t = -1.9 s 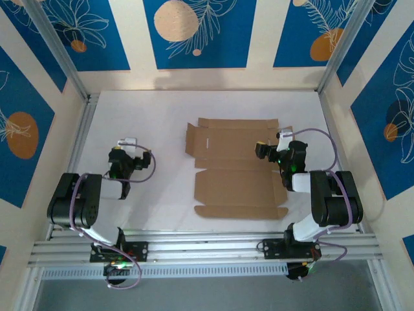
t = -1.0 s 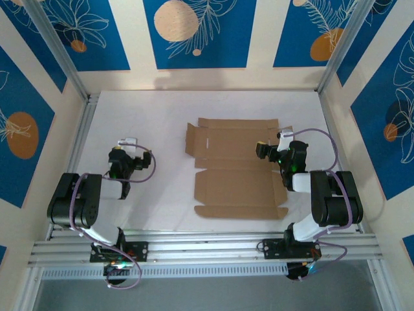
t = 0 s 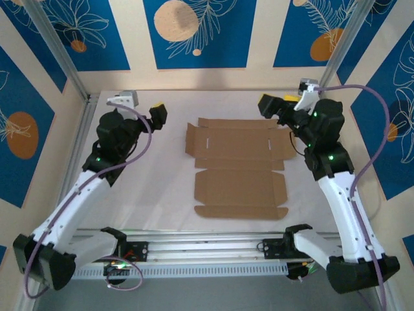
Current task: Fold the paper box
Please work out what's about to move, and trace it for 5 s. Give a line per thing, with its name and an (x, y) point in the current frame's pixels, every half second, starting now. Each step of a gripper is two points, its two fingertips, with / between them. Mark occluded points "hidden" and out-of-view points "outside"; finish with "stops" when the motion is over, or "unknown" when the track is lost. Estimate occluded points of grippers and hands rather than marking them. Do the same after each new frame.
brown cardboard box blank: (238, 165) (238, 165) (238, 165) (236, 166) (233, 161) (233, 148) (234, 144) (232, 142) (228, 143) (223, 144) (219, 138)
robot's left gripper: (137, 104)/(161, 103) (170, 125)/(188, 124) (184, 135)/(195, 133) (189, 138)/(190, 137) (187, 134)/(187, 134) (182, 126)/(182, 126) (184, 121)/(184, 121) (184, 123)/(184, 123) (182, 124)/(182, 124) (177, 118)/(179, 120) (162, 107)/(168, 108)
robot's right gripper: (261, 95)/(282, 96) (236, 145)/(248, 147) (233, 154)/(244, 157) (225, 157)/(231, 157) (227, 121)/(239, 125) (236, 92)/(247, 102) (220, 82)/(234, 82) (223, 103)/(235, 91) (220, 113)/(224, 104) (219, 104)/(220, 103) (223, 93)/(223, 92)

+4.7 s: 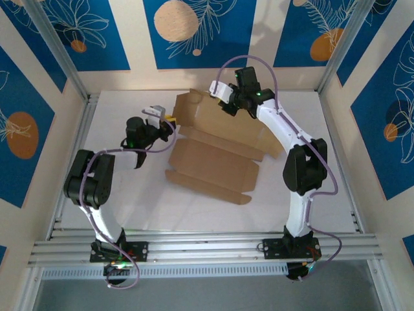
brown cardboard box blank: (221, 144) (217, 135) (214, 130) (214, 131) (213, 131) (212, 131) (211, 131) (208, 131) (209, 131) (210, 136) (210, 140)
robot's left gripper: (171, 117)/(175, 119) (150, 83)/(156, 82) (178, 83)/(181, 70) (186, 88)/(189, 74) (182, 83)/(183, 73) (181, 77)/(181, 72) (186, 86)/(186, 84) (196, 86)/(197, 84) (178, 101)/(181, 94) (170, 112)/(179, 111) (173, 120)/(184, 122)
robot's right gripper: (220, 101)/(221, 100) (221, 88)/(221, 87) (217, 88)/(217, 87) (215, 86)/(215, 85) (214, 89)/(214, 88) (212, 89)/(213, 88) (214, 88)/(214, 87) (209, 89)/(209, 88) (212, 88)/(212, 87) (212, 93)/(213, 92) (211, 97)/(211, 97)

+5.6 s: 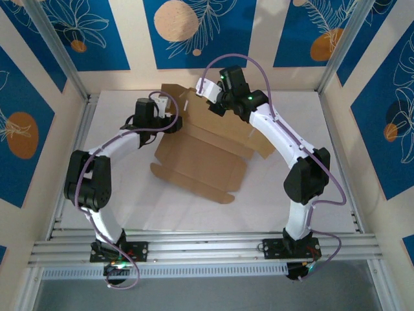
robot's left gripper: (169, 119)/(181, 120) (169, 118)/(180, 119) (179, 119)/(187, 119) (184, 121)/(192, 120) (185, 118)/(192, 116) (182, 127)/(189, 125) (171, 123)/(178, 120) (142, 120)/(151, 115) (155, 121)/(164, 117) (171, 117)/(176, 111) (172, 118)/(176, 114)
robot's right gripper: (209, 99)/(209, 98) (207, 99)/(208, 98) (207, 99)/(207, 98) (203, 103)/(203, 102) (199, 108)/(200, 107) (205, 105)/(206, 104) (201, 104)/(202, 103) (192, 107)/(191, 106) (191, 111)/(190, 110) (189, 110)/(189, 110) (189, 116)/(189, 109)

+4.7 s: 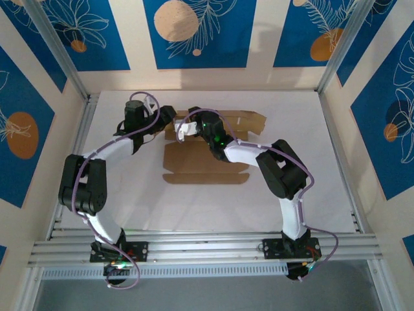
brown cardboard box blank: (208, 143) (210, 146) (199, 157) (197, 155) (199, 157) (204, 159) (216, 173) (216, 174) (213, 162) (212, 157) (210, 156)
robot's left gripper: (171, 117)/(176, 111) (172, 119)/(176, 116) (171, 121)/(174, 118) (168, 119)/(171, 115) (166, 118)/(170, 114) (169, 125)/(172, 122) (171, 127)/(175, 124) (161, 116)/(173, 111) (167, 138)/(177, 133) (159, 137)/(169, 133) (152, 135)/(163, 132)
robot's right gripper: (190, 113)/(190, 109) (190, 119)/(190, 108) (187, 126)/(190, 111) (194, 124)/(195, 124) (212, 141)/(213, 142) (225, 126)/(226, 127) (216, 125)/(221, 134) (218, 135)/(225, 141) (210, 143)/(217, 148) (209, 139)/(216, 144) (207, 138)/(214, 143)

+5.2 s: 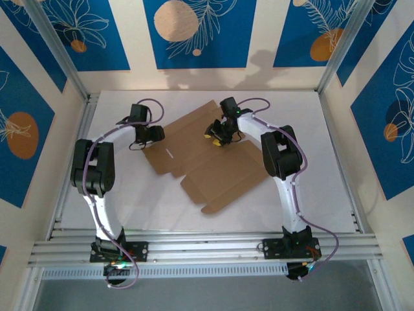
brown cardboard box blank: (210, 155) (208, 154) (208, 154) (204, 154) (214, 153) (216, 152) (217, 150) (218, 148) (219, 145) stops
robot's left gripper: (149, 138)/(161, 135) (142, 143)/(153, 139) (152, 134)/(156, 133) (154, 132)/(154, 131) (167, 122)/(167, 122) (169, 118)/(169, 118) (173, 117)/(173, 117) (170, 117)/(180, 122) (170, 116)/(182, 122) (162, 104)/(174, 104) (147, 129)/(159, 122)
robot's right gripper: (206, 137)/(213, 142) (205, 136)/(212, 142) (205, 135)/(211, 141) (205, 135)/(212, 142) (200, 99)/(207, 113) (210, 95)/(215, 112) (213, 95)/(215, 102) (216, 110)/(216, 110) (221, 107)/(221, 107) (224, 110)/(224, 110) (225, 112)/(225, 112)

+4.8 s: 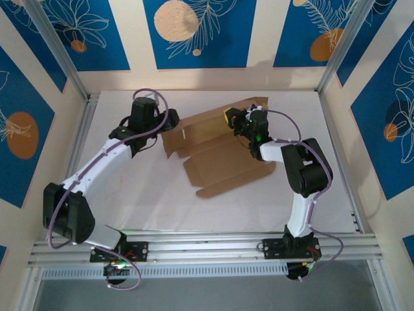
brown cardboard box blank: (219, 143) (219, 143) (219, 143) (219, 143) (220, 142) (219, 140) (214, 138) stops
robot's left gripper: (162, 120)/(174, 115) (171, 150)/(180, 145) (176, 161)/(186, 157) (180, 153)/(189, 149) (183, 149)/(192, 144) (190, 143)/(199, 140) (191, 141)/(200, 139) (194, 138)/(204, 136) (196, 142)/(205, 140) (193, 149)/(204, 149) (158, 123)/(166, 122)

